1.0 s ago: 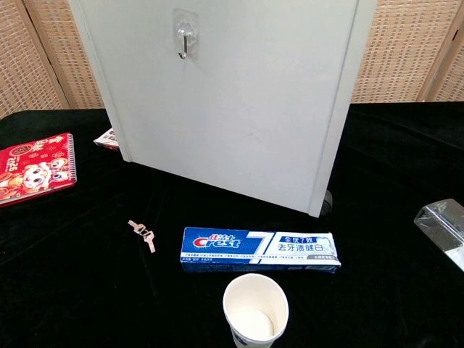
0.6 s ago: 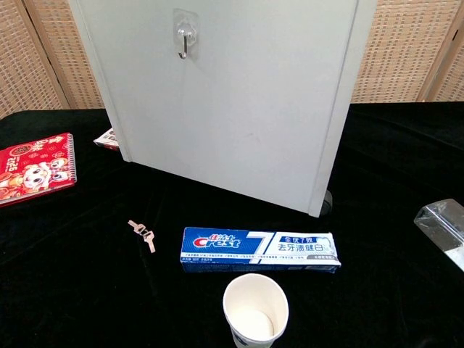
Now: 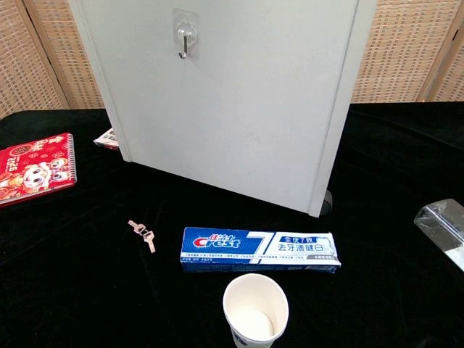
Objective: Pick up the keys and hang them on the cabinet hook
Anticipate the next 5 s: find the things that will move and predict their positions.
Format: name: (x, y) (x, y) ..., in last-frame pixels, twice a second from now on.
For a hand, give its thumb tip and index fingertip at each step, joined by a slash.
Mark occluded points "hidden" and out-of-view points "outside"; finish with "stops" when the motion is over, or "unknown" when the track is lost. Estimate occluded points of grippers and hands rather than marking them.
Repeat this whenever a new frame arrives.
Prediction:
silver keys on a ring: (144, 234) (144, 234) (144, 234) (144, 234) (144, 234) (144, 234) (144, 234) (145, 234) (148, 223) (150, 181) (158, 120)
five-fingered robot hand: outside (43, 189)/(49, 176) (106, 210)/(112, 201) (126, 231)/(134, 220) (134, 236)/(142, 225) (139, 237)/(146, 228) (144, 233)/(148, 229) (144, 233)/(148, 228) (145, 217)/(149, 213) (144, 170)/(148, 166) (153, 105)/(157, 102)

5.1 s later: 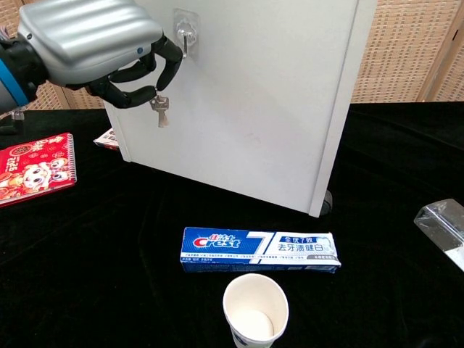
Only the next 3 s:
silver keys on a ring: (160, 107) (174, 80) (179, 69) (184, 66) (183, 78) stops
five-fingered robot hand: (155, 91)/(160, 88) (170, 62)/(175, 59) (175, 52)/(180, 49) (182, 48)/(186, 44) (182, 51)/(187, 37) (130, 67)/(135, 44) outside

